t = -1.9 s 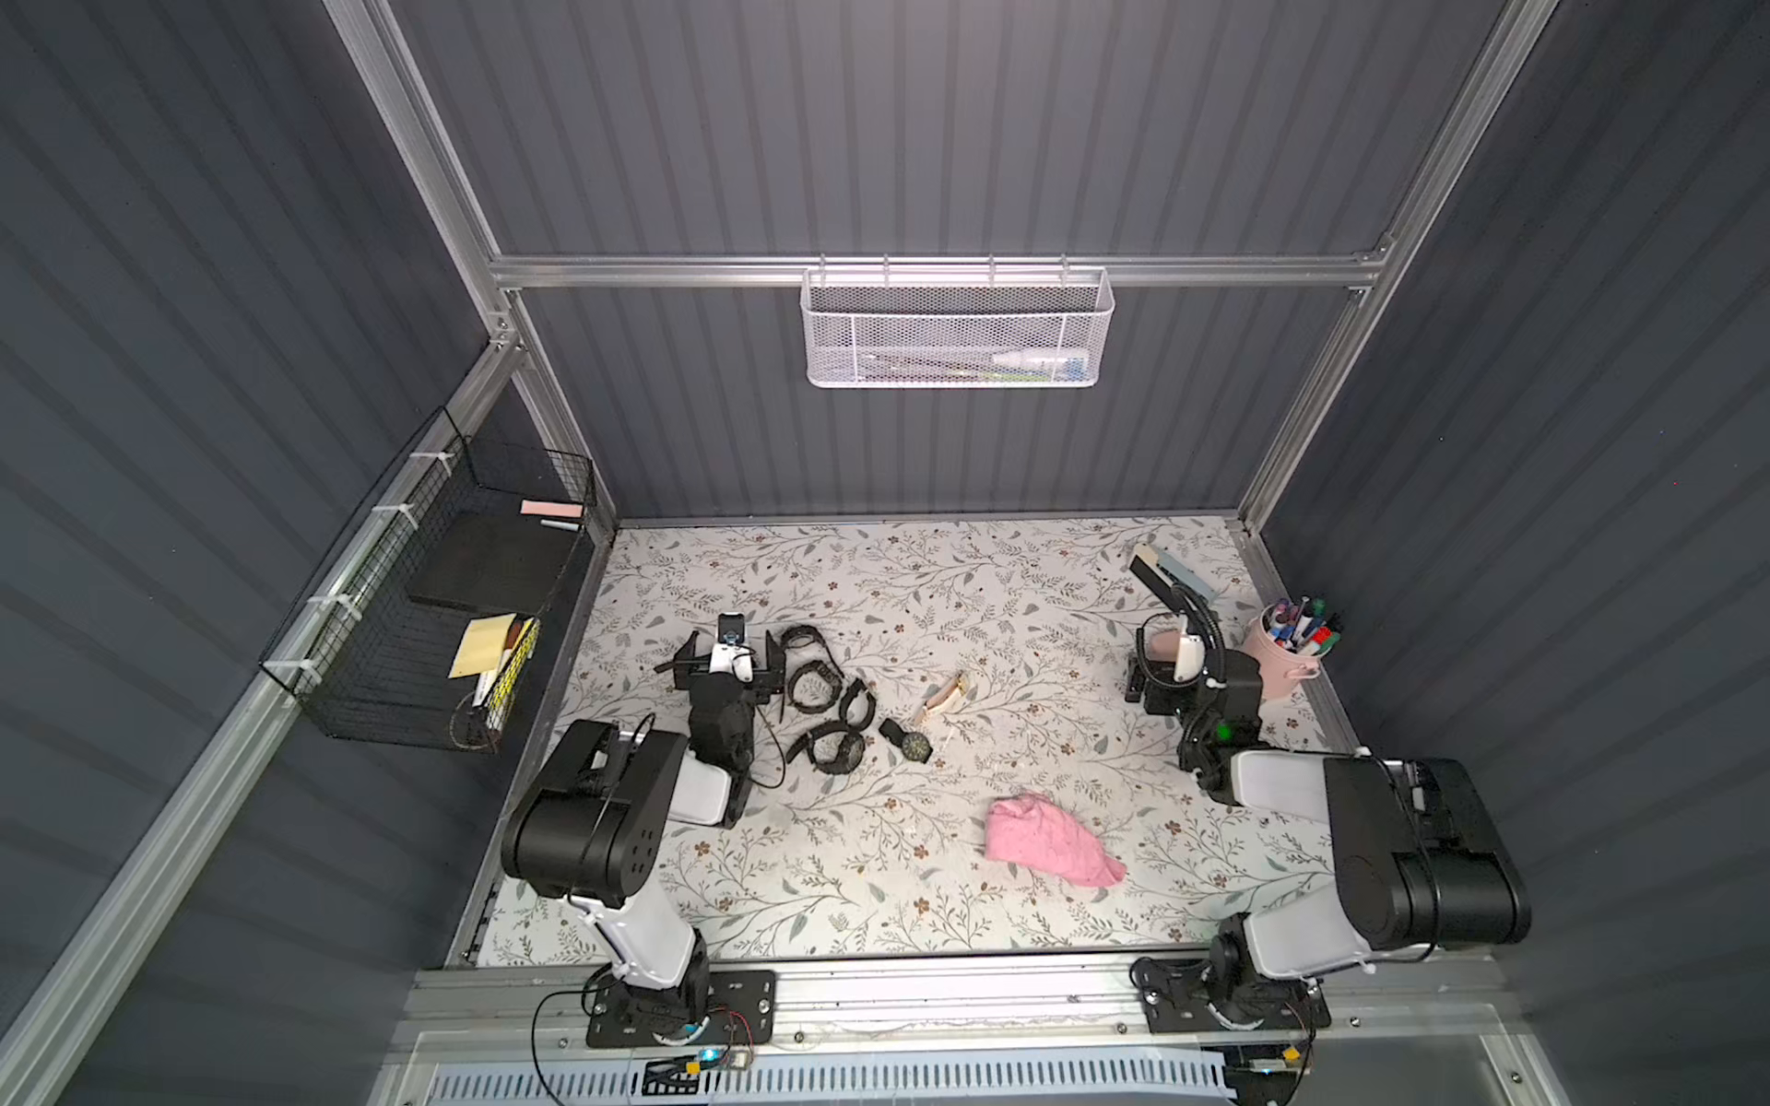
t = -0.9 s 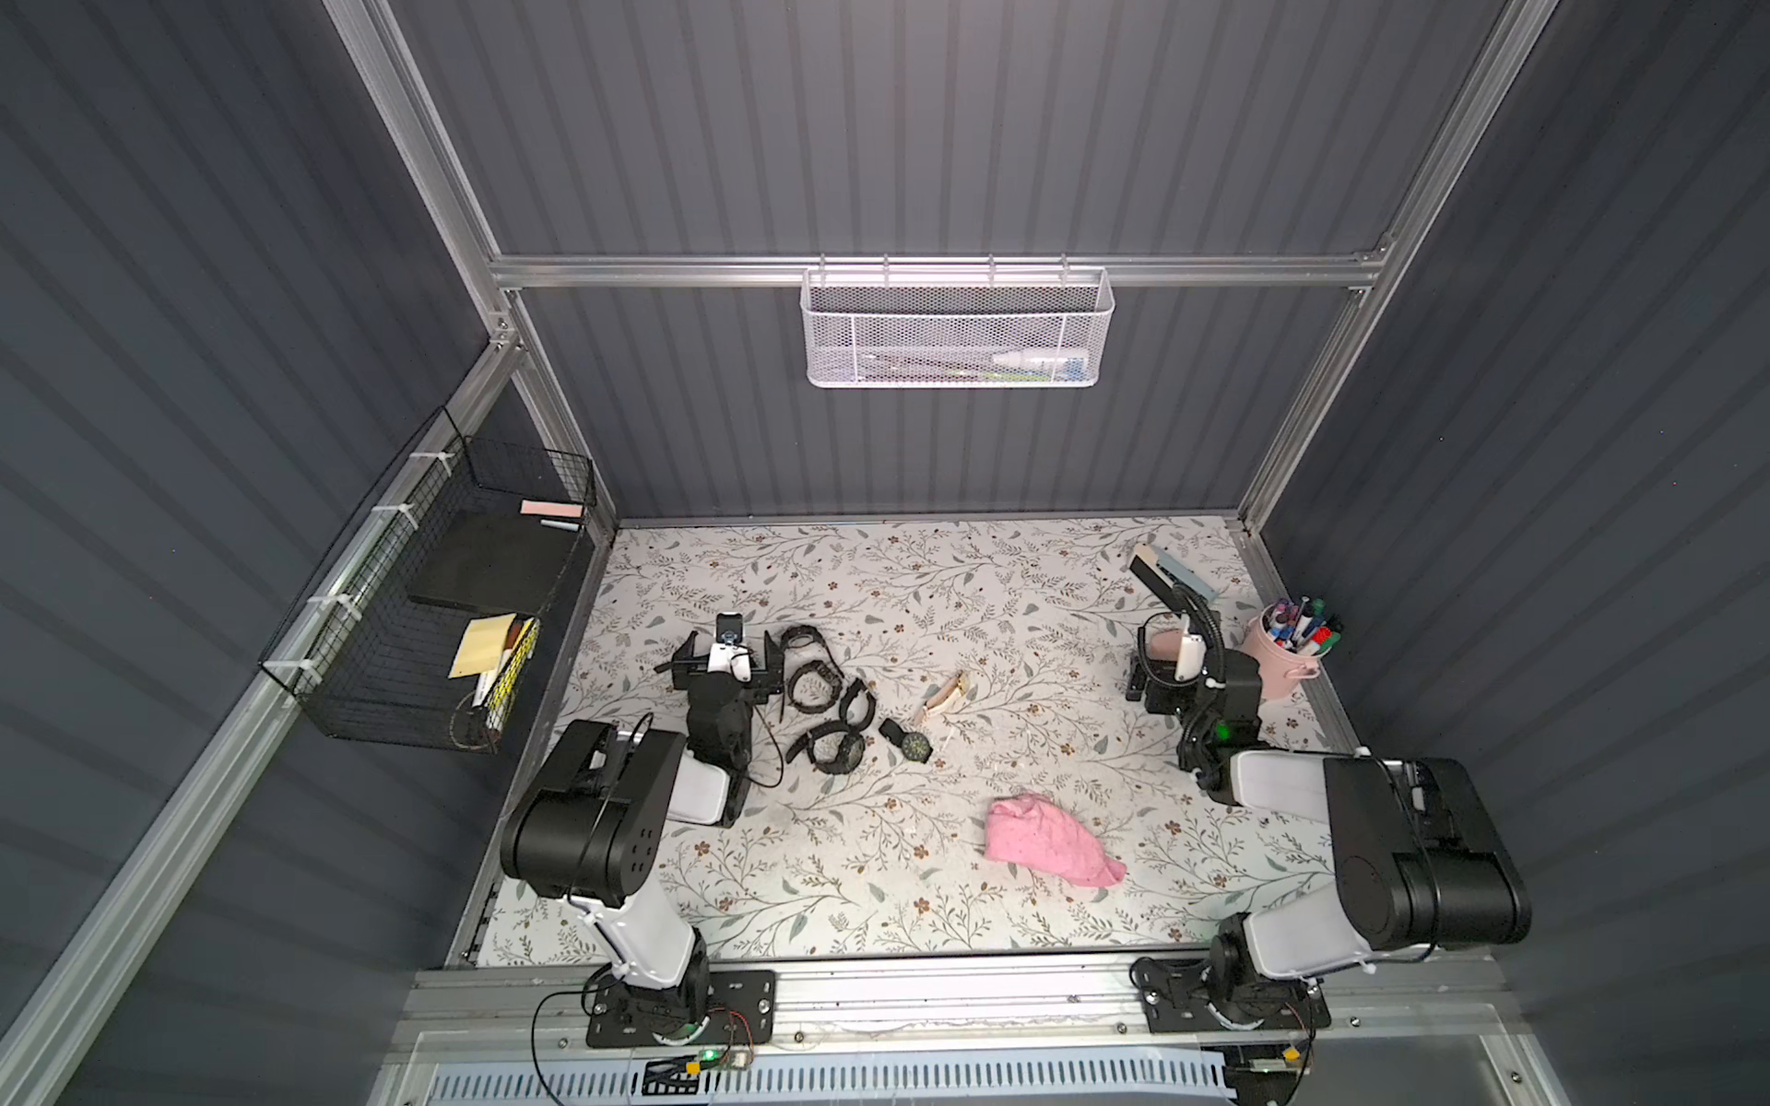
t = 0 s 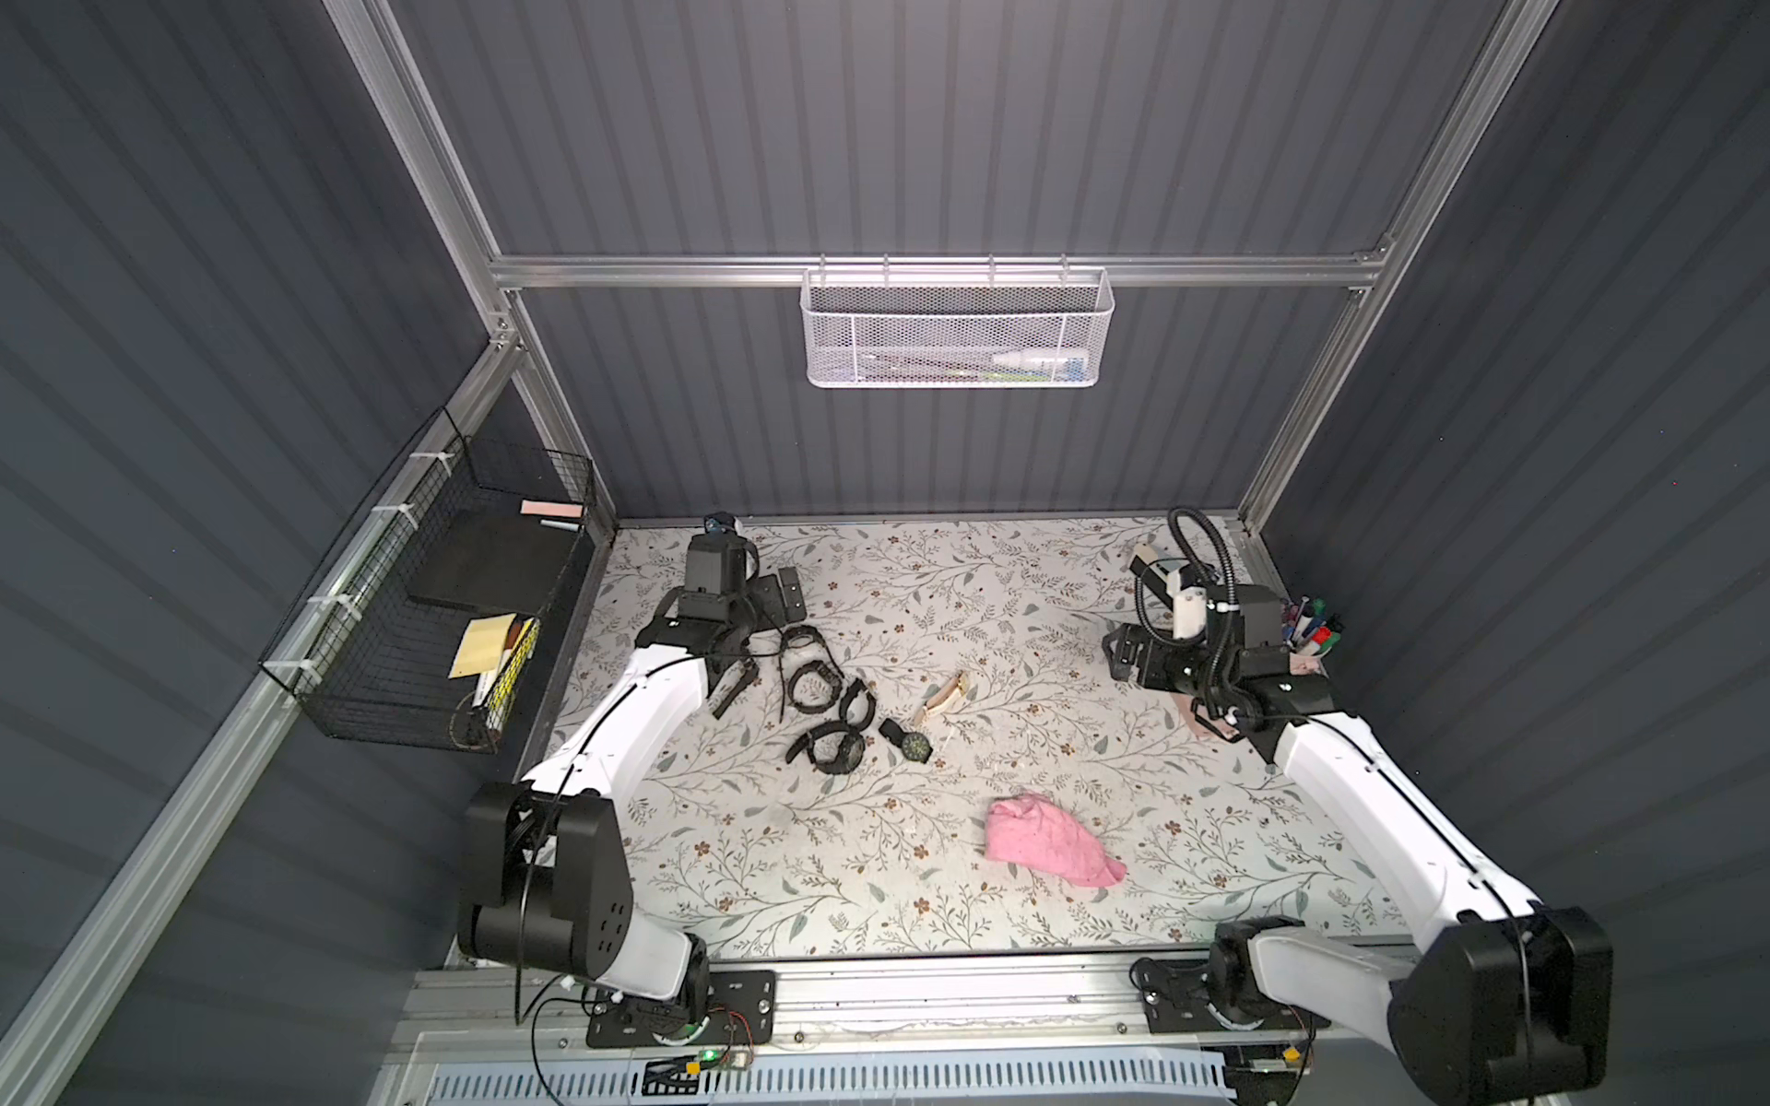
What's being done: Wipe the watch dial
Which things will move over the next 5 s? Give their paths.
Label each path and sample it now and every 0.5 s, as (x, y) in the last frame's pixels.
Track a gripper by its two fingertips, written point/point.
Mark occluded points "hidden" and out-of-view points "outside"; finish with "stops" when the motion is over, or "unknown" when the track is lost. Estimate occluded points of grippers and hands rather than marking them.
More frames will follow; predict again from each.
robot's left gripper: (731, 603)/(795, 587) (747, 645)/(800, 610) (733, 632)/(774, 586) (701, 654)/(737, 605) (713, 670)/(742, 626) (714, 662)/(736, 627) (726, 646)/(742, 625) (733, 643)/(753, 621) (741, 641)/(757, 626) (757, 637)/(758, 636) (769, 638)/(770, 637)
robot's right gripper: (1105, 643)/(1168, 653) (1072, 684)/(1131, 684) (1059, 696)/(1113, 698) (1046, 697)/(1095, 699) (1043, 705)/(1093, 705) stops

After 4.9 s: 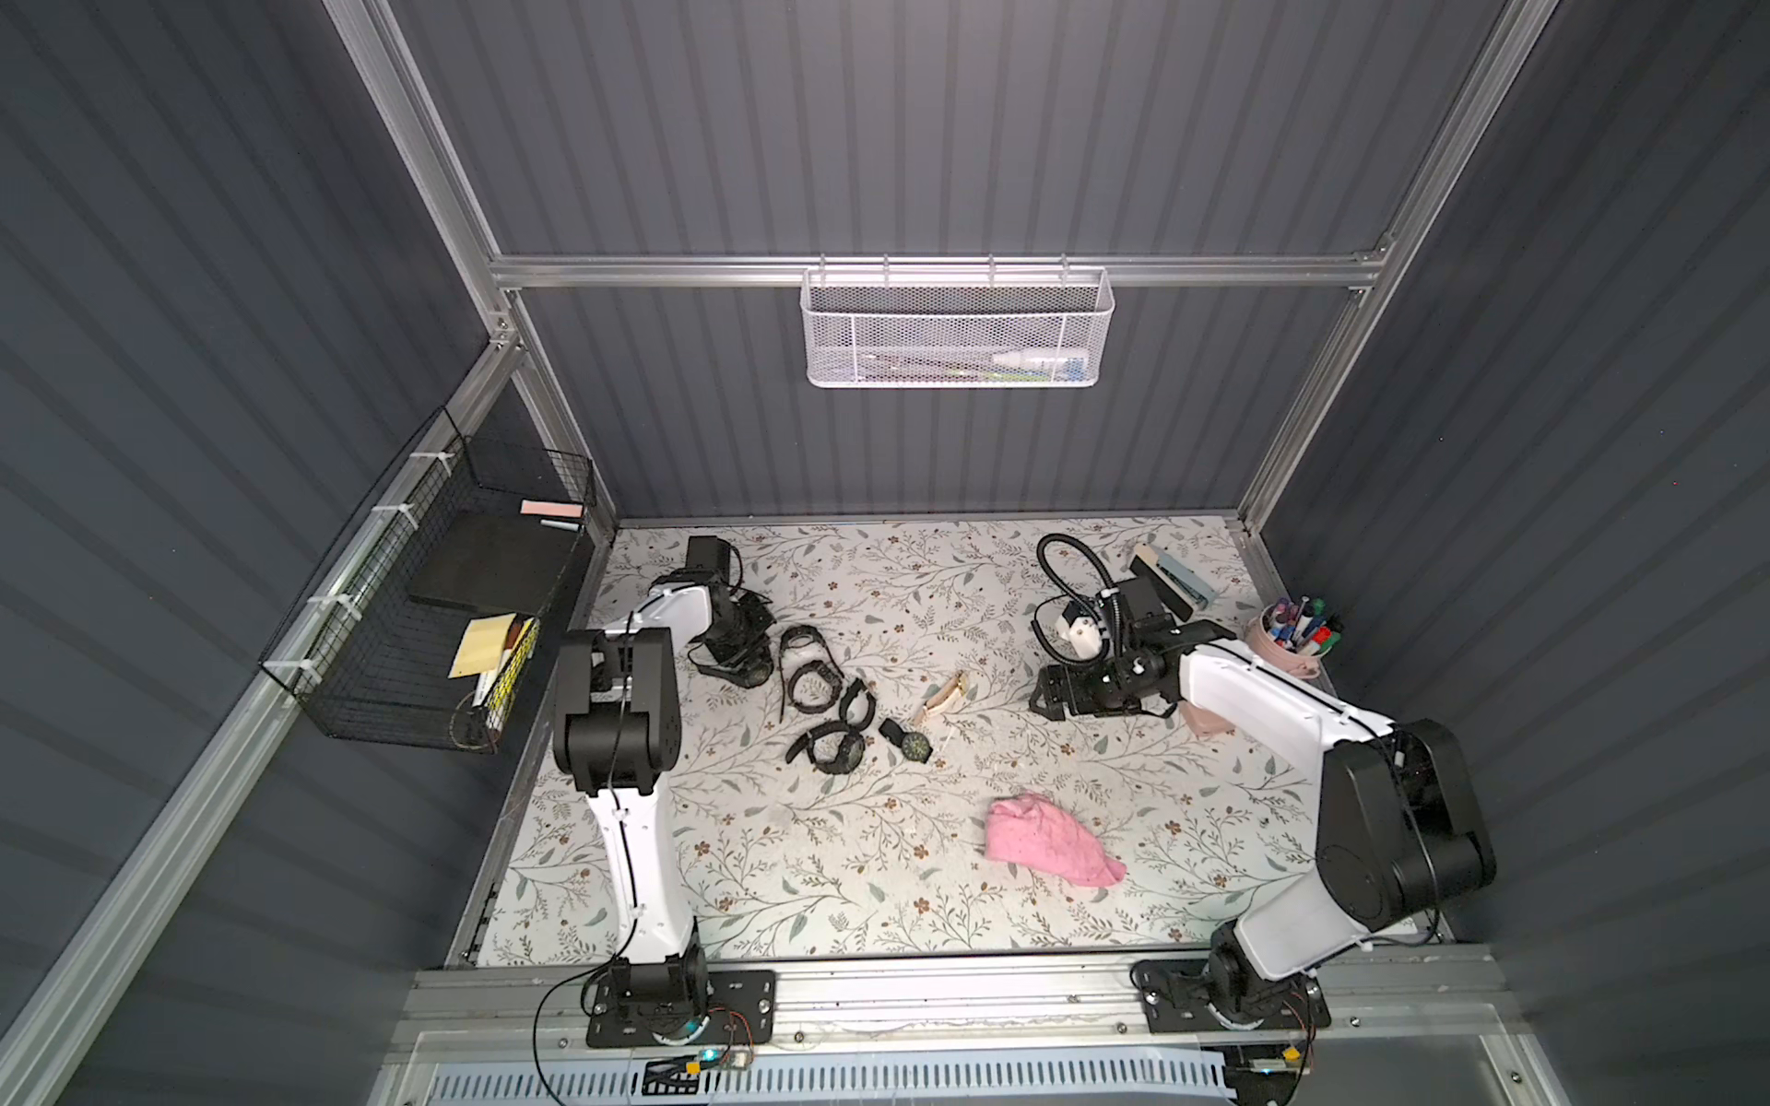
black wristwatch: (744, 661) (758, 610) (860, 573) (908, 611) (915, 642) (913, 644) (913, 644) (912, 645) (909, 642) (907, 615) (905, 589)
robot's left gripper: (768, 643)/(769, 642) (773, 583)/(774, 582) (873, 536)/(874, 534) (932, 590)/(933, 589) (923, 610)/(923, 609) (915, 623)/(936, 607) (914, 625)/(935, 613) (917, 625)/(932, 617) (932, 624)/(932, 624) (934, 591)/(934, 591) (918, 556)/(918, 556)
robot's right gripper: (1031, 707)/(1081, 704) (1035, 701)/(1086, 698) (1038, 705)/(1087, 702) (1045, 722)/(1097, 720) (1048, 739)/(1100, 739) (1048, 742)/(1100, 742) (1046, 744)/(1098, 745) (1045, 743)/(1097, 744) (1045, 745)/(1096, 745) (1020, 815)/(1072, 802) (1022, 844)/(1063, 829)

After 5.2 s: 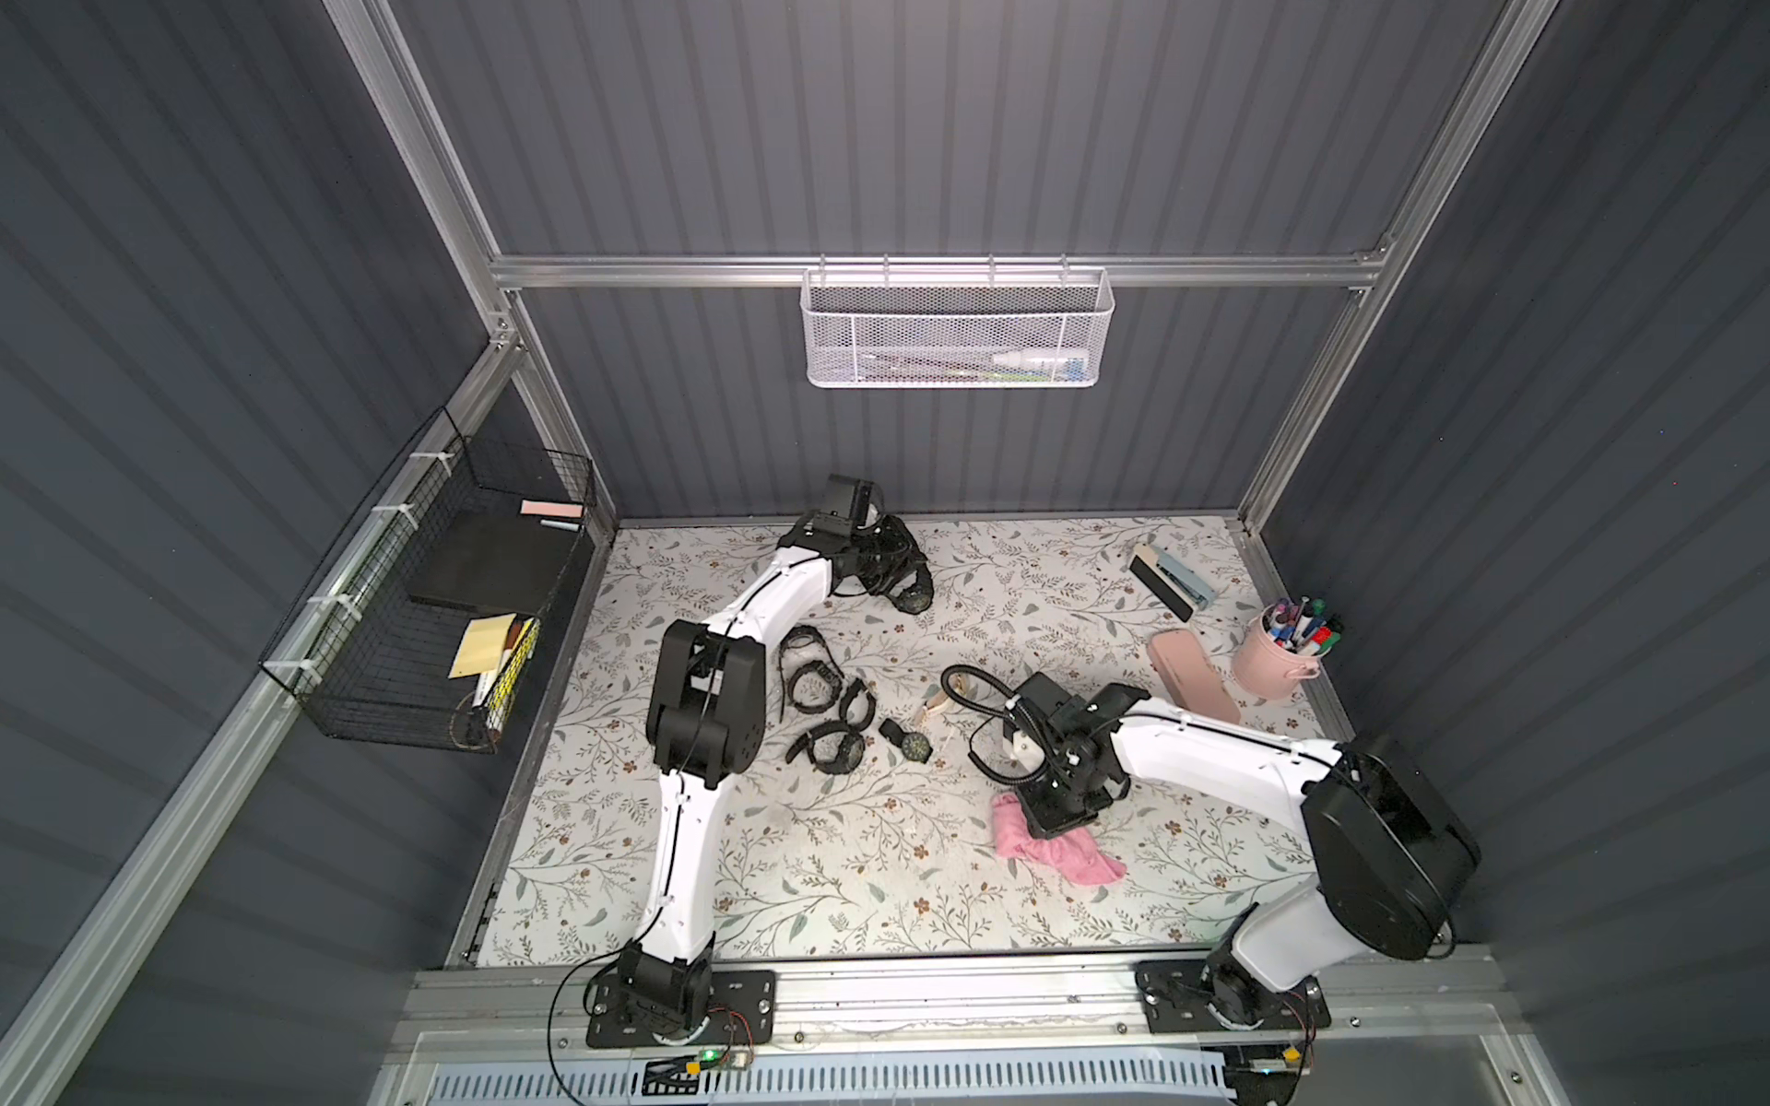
black wristwatch: (907, 583) (915, 601) (923, 618) (926, 633) (915, 641) (915, 641) (915, 641) (913, 643) (913, 649) (929, 650) (962, 598)
pink cloth: (1051, 841) (1041, 794) (1031, 748) (1022, 713) stops
robot's left gripper: (919, 556)/(920, 556) (921, 555)/(922, 555) (936, 585)/(936, 584) (927, 613)/(928, 613) (916, 612)/(943, 590) (913, 616)/(946, 605) (913, 619)/(944, 615) (920, 625)/(944, 625) (928, 635)/(939, 634) (948, 638)/(950, 638) (984, 564)/(986, 563)
robot's right gripper: (1033, 833)/(1049, 827) (1044, 771)/(1050, 769) (1046, 683)/(1049, 683) (1038, 701)/(1041, 701) (1035, 716)/(1039, 715) (1039, 722)/(1044, 721) (1041, 721)/(1046, 720) (1042, 727)/(1047, 727) (1044, 729)/(1049, 728) (1045, 729)/(1049, 728) (1040, 679)/(1042, 679)

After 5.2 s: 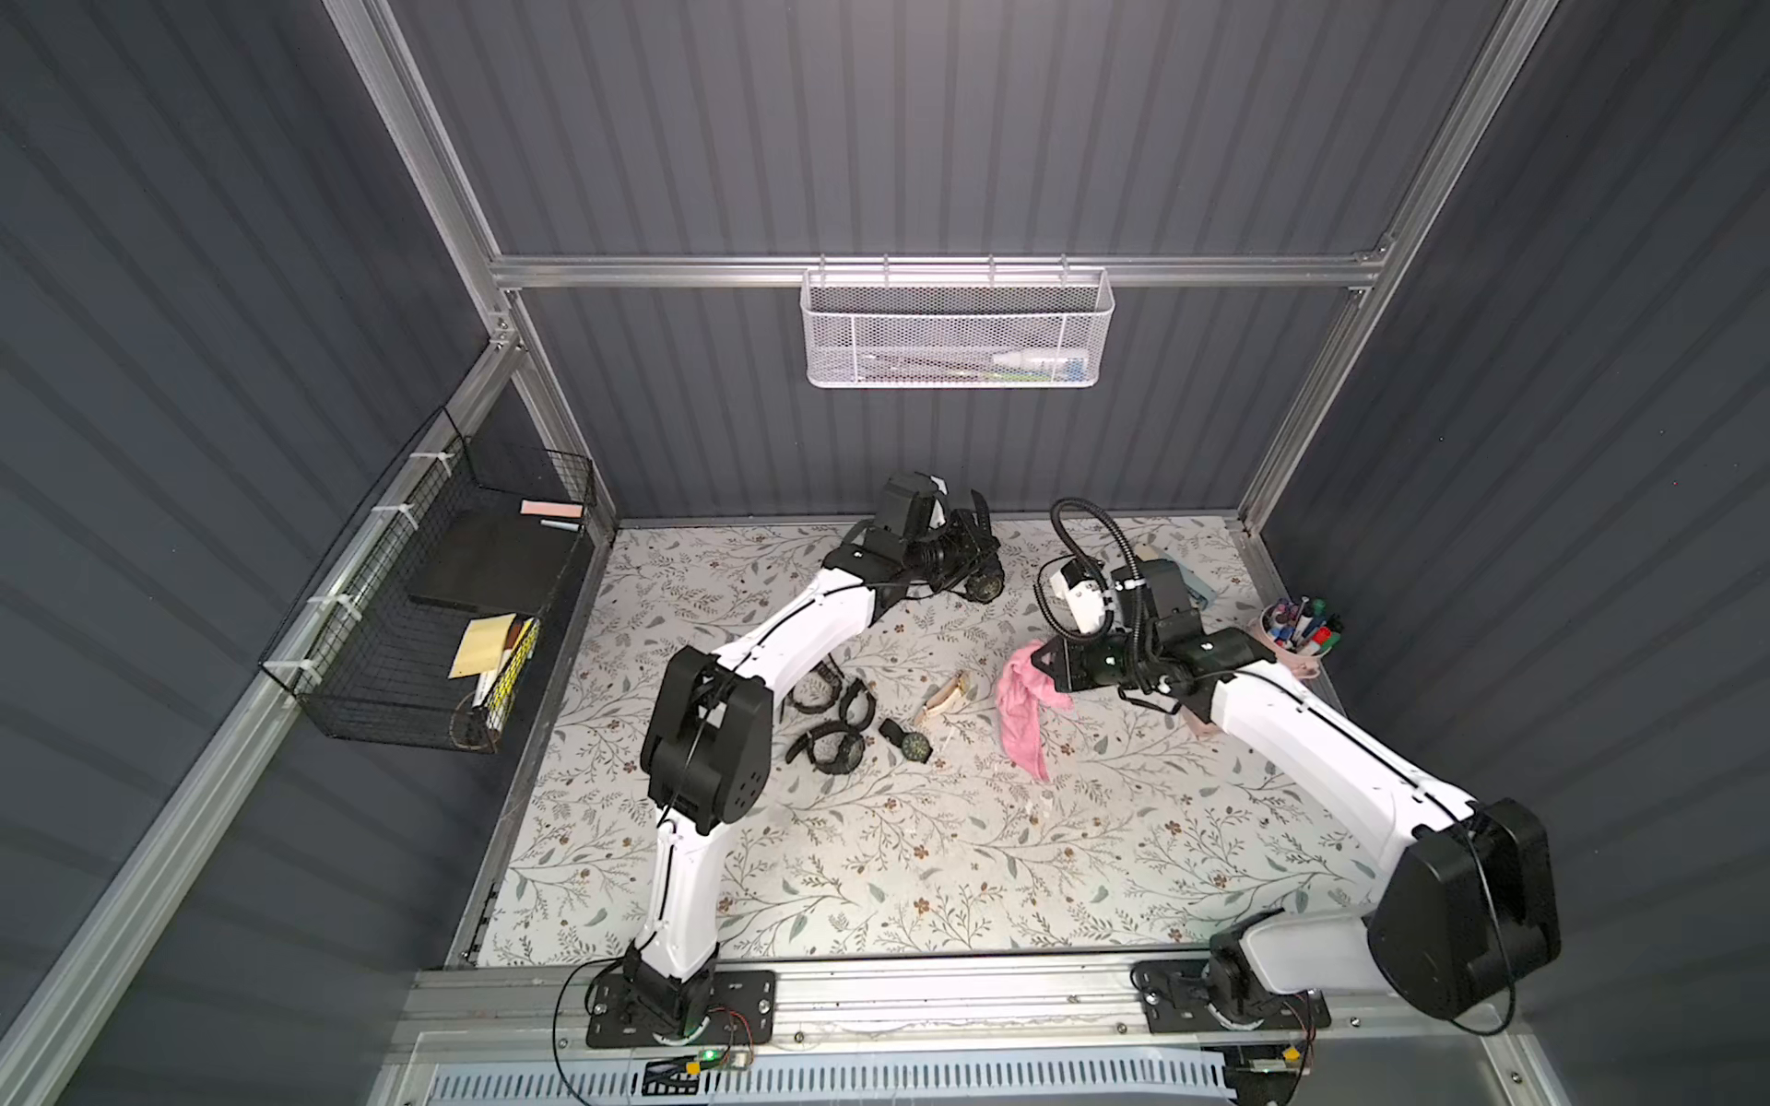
black wristwatch: (979, 567) (1004, 559) stops
pink cloth: (1026, 702) (982, 647) (984, 652) (993, 659) (993, 657) (981, 644) (985, 642) (993, 643) stops
robot's left gripper: (995, 543)/(997, 542) (1020, 552)/(1021, 550) stops
robot's right gripper: (1032, 660)/(1034, 660) (1011, 610)/(1012, 610) (1025, 610)/(1026, 610) (1037, 615)/(1039, 615) (1019, 595)/(1020, 595) (1019, 593)/(1020, 593) (1016, 587)/(1017, 588) (1020, 590)/(1021, 590) (1015, 592)/(1016, 592) (1032, 582)/(1033, 582) (1019, 594)/(1020, 594)

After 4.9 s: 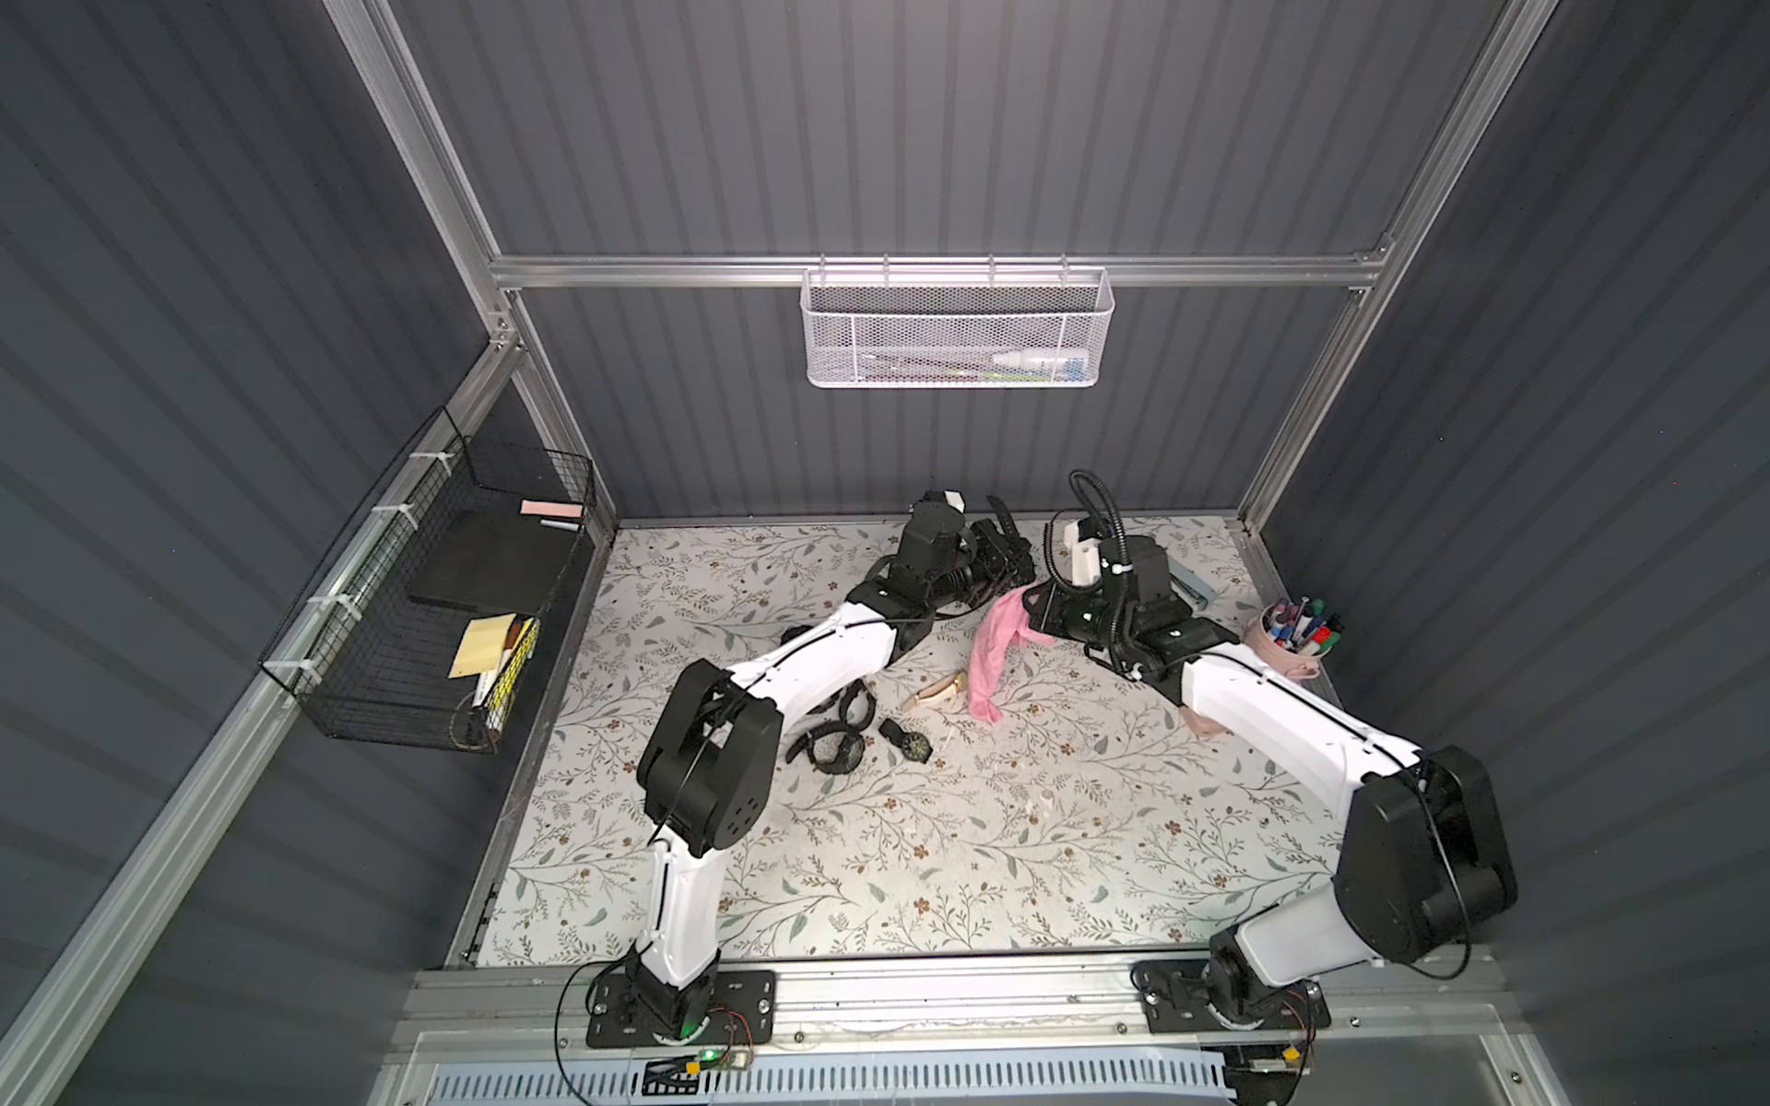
black wristwatch: (1009, 553) (1012, 552) (1017, 573) (1021, 600) (1023, 600) (1023, 592) (1023, 594) (1023, 594) (1016, 585) (1020, 598) (982, 597)
pink cloth: (998, 647) (1005, 645) (1029, 644) (1049, 647) (1045, 666) (1007, 688) (1037, 669) (1012, 677) (1007, 670) (1047, 655) (1073, 658)
robot's left gripper: (1026, 543)/(1027, 542) (1026, 541)/(1027, 540) (1026, 551)/(1026, 550) (1037, 576)/(1038, 575) (1038, 576)/(1039, 575) (1039, 571)/(1040, 569) (1038, 570)/(1039, 569) (1039, 572)/(1039, 570) (1031, 568)/(1032, 567) (1034, 573)/(1035, 572) (990, 571)/(990, 570)
robot's right gripper: (1022, 596)/(1023, 596) (1015, 592)/(1016, 592) (1051, 580)/(1052, 581) (1075, 598)/(1076, 598) (1064, 626)/(1065, 626) (1033, 640)/(1035, 640) (1071, 615)/(1072, 615) (1030, 638)/(1032, 638) (1030, 619)/(1031, 620) (1080, 605)/(1082, 606) (1108, 624)/(1110, 625)

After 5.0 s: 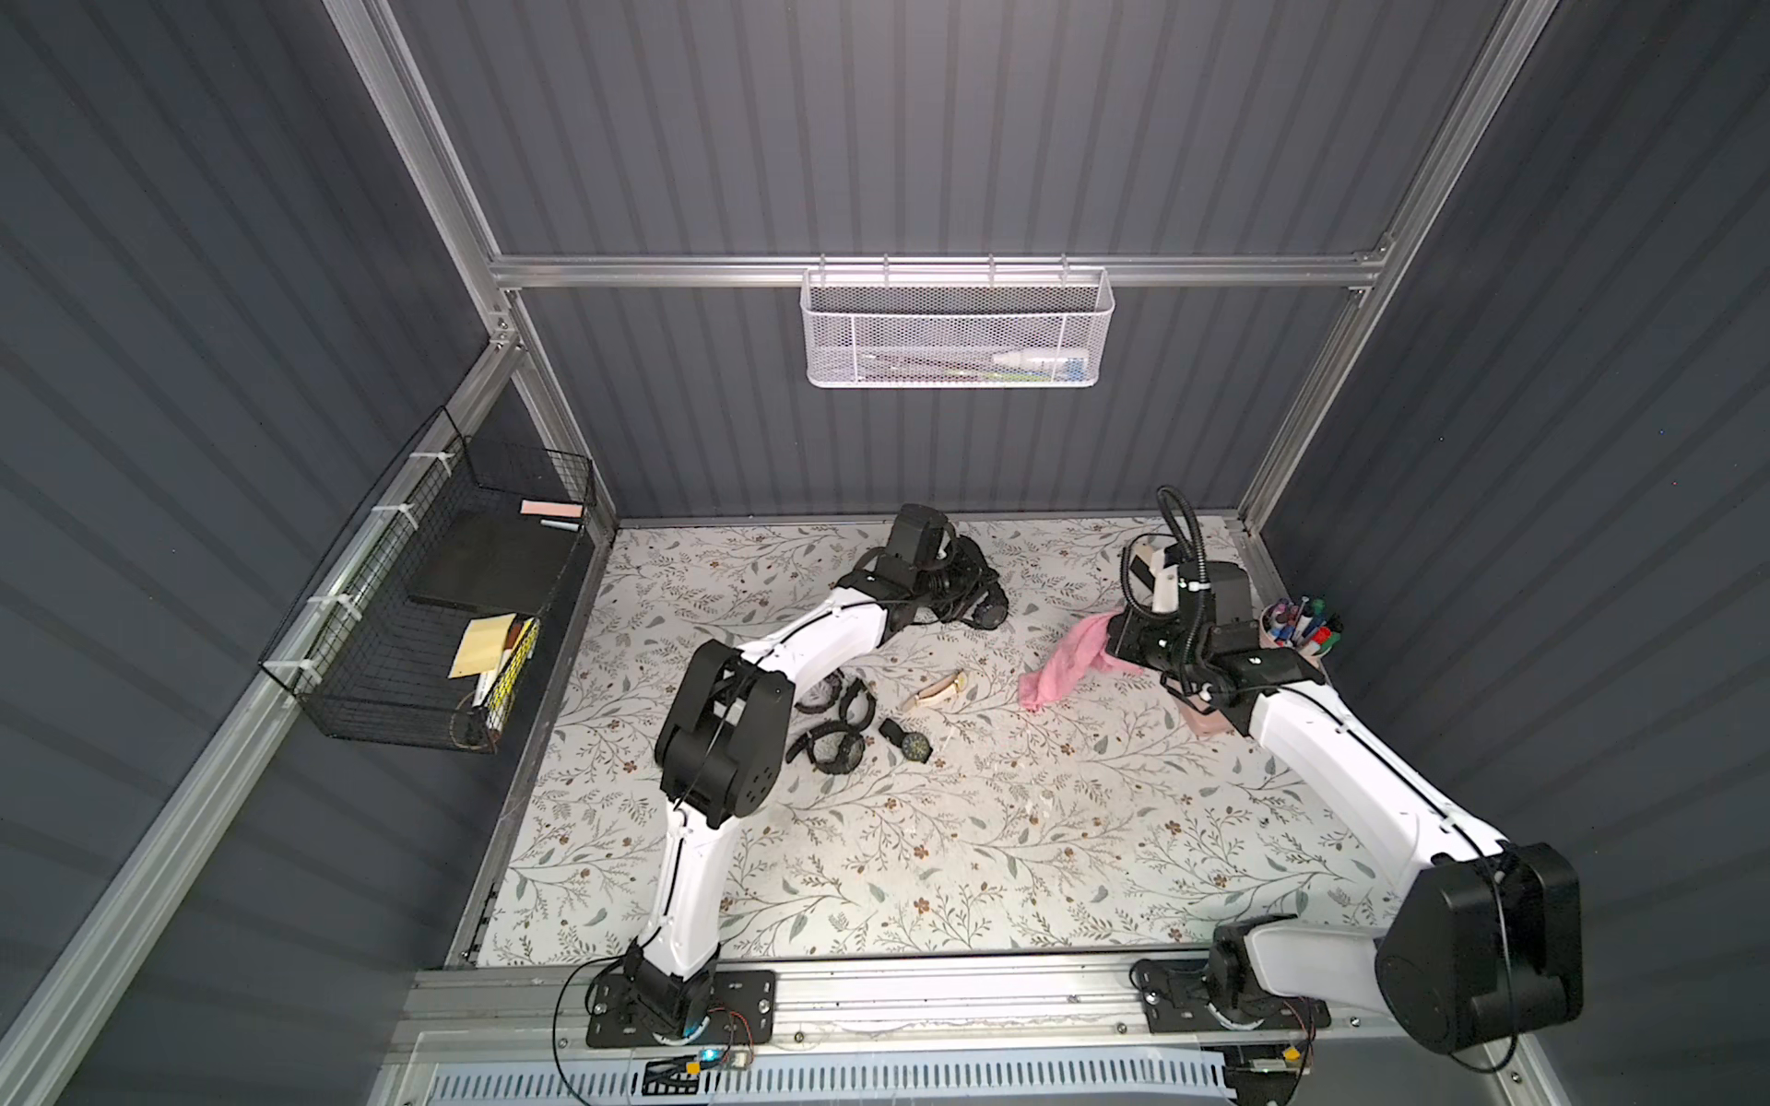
black wristwatch: (982, 597) (939, 601) (930, 611) stops
pink cloth: (1073, 658) (1075, 674) (1074, 685) (1073, 691) (1068, 695) (1060, 700) stops
robot's left gripper: (989, 571)/(990, 570) (937, 587)/(938, 586) (927, 604)/(944, 584) (890, 570)/(940, 538) (809, 606)/(867, 590) (749, 652)/(798, 637) (770, 667)/(808, 628) (789, 644)/(811, 593) (802, 630)/(828, 590) (795, 632)/(827, 612) (801, 631)/(823, 625)
robot's right gripper: (1108, 624)/(1110, 625) (1103, 660)/(1104, 660) (1098, 669)/(1099, 669) (1102, 669)/(1103, 670) (1078, 682)/(1079, 683) (1059, 691)/(1060, 691) (1044, 684)/(1045, 684) stops

